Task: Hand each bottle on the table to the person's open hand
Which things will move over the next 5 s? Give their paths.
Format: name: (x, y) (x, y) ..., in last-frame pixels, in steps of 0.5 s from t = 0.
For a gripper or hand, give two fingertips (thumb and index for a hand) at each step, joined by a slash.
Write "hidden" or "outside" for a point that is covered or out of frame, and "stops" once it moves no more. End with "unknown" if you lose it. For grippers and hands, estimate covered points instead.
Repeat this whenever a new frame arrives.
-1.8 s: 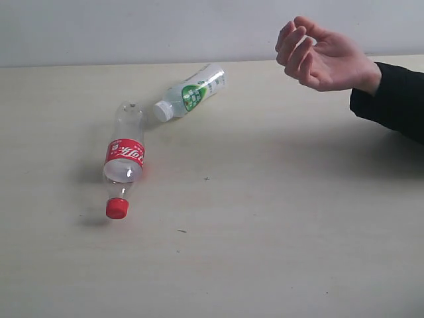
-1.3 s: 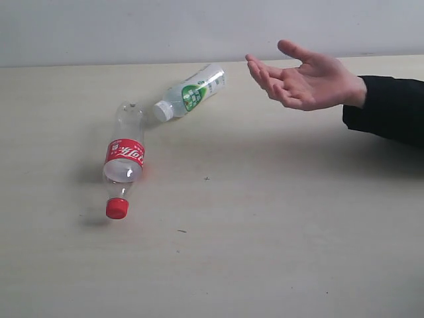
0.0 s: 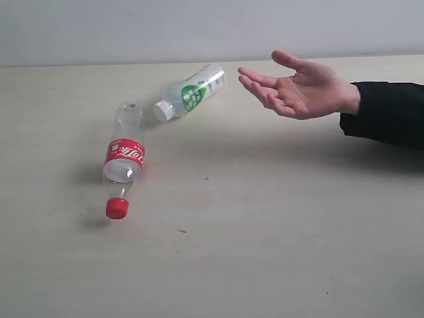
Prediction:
person's hand: (274, 53)/(239, 69) (274, 51)/(239, 68) (272, 59)/(235, 74) (272, 60)/(235, 75) (272, 61)/(235, 76) (271, 63)/(235, 77) (270, 65)/(236, 78) (270, 67)/(236, 79) (270, 68)/(236, 78) stops
robot's left gripper: outside outside outside outside outside outside (9, 89)/(10, 89) (36, 125)/(79, 121) (98, 133)/(139, 129) (111, 135)/(151, 136) (117, 140)/(154, 142)

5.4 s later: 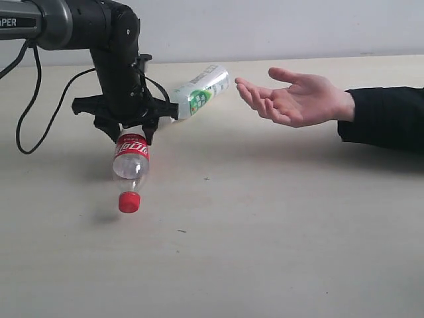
clear cola bottle with red label and cap: (132, 151) (107, 142) (110, 94) (216, 96) (276, 111) (298, 113) (306, 124) (303, 136) stops
person's hand: (269, 71)/(236, 79) (269, 72)/(235, 81) (268, 74)/(235, 84) (269, 78)/(235, 90) (271, 83)/(236, 96) (272, 93)/(238, 108) (273, 99)/(238, 115) (275, 99)/(240, 113) (276, 102)/(244, 115) stops
robot's left gripper: (120, 141)/(151, 143) (93, 138)/(125, 145) (78, 63)/(117, 68) (203, 76)/(246, 73) (259, 91)/(302, 87) (275, 95)/(316, 88) (279, 113)/(318, 108) (280, 121)/(318, 116) (280, 121)/(318, 116) (275, 121)/(323, 117) (277, 109)/(327, 104)

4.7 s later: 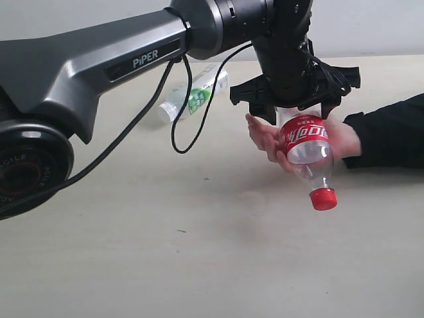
robot's left gripper: (276, 120)/(324, 116) (277, 92)/(326, 85) outside (185, 68)/(186, 68) (106, 185)/(106, 185) (53, 199)/(53, 200) (36, 182)/(36, 183) (37, 183)/(37, 184) (46, 192)/(47, 193) (50, 198)/(51, 198) (51, 199)/(51, 199)

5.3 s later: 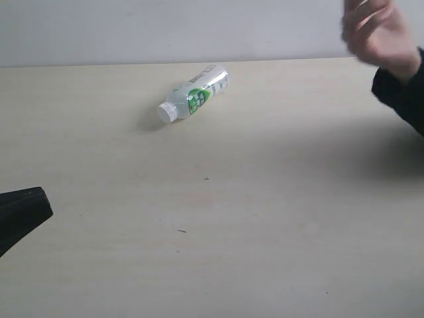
white-capped bottle with green and white label: (195, 93) (195, 93) (195, 93) (195, 93) (195, 93) (195, 93) (195, 93) (195, 93) (195, 94) (195, 94) (185, 47)
person's hand: (351, 0)/(344, 7) (281, 69)/(251, 89) (266, 83)/(226, 113) (265, 86)/(224, 117) (264, 88)/(224, 120) (264, 91)/(223, 122) (264, 91)/(223, 121) (264, 92)/(224, 121) stops
robot's left gripper: (53, 203)/(53, 203) (24, 138)/(24, 138) outside (161, 61)/(161, 61) (183, 70)/(183, 70) (177, 64)/(198, 77) (181, 66)/(208, 84) (184, 80)/(208, 101) (186, 87)/(207, 108) (188, 88)/(206, 106) (169, 37)/(198, 49)

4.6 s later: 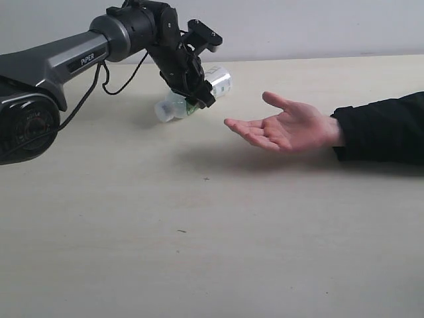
white-capped bottle with green and white label: (195, 94) (182, 36) (219, 77) (288, 95) (316, 105) (296, 111) (283, 118) (295, 128) (296, 134) (299, 135) (308, 138)
person's hand: (264, 95)/(225, 121) (264, 95)/(225, 121) (264, 95)/(225, 123) (266, 98)/(227, 126) (270, 104)/(231, 133) (270, 106)/(232, 134) (272, 109)/(234, 135) (274, 112)/(239, 138) (276, 113)/(241, 138) (278, 113)/(243, 138) (280, 114)/(245, 138)
robot's left gripper: (187, 88)/(205, 106) (169, 35)/(199, 46) (210, 78)/(251, 85) (268, 119)/(315, 122) (297, 111)/(347, 109) (307, 117)/(353, 98) (271, 120)/(314, 106) (261, 130)/(303, 115) (272, 144)/(312, 129) (276, 144)/(317, 131) (294, 147)/(336, 133)

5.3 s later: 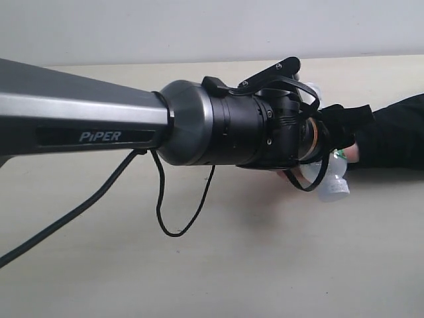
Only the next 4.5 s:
white-capped bottle with green and white label: (317, 141) (312, 147) (305, 149) (304, 149) (302, 143) (357, 101) (414, 61) hidden hidden hidden
person's hand: (282, 114)/(248, 138) (281, 115)/(246, 138) (279, 115)/(244, 137) (278, 115)/(243, 136) (279, 112)/(241, 131) (308, 61)/(294, 84) (338, 11)/(347, 38) outside outside outside
robot's left gripper: (296, 149)/(339, 136) (287, 154)/(329, 141) (278, 155)/(320, 143) (271, 157)/(327, 146) (270, 108)/(333, 98) (246, 33)/(247, 34) (208, 77)/(209, 77) (161, 52)/(162, 52) (110, 117)/(110, 117) outside

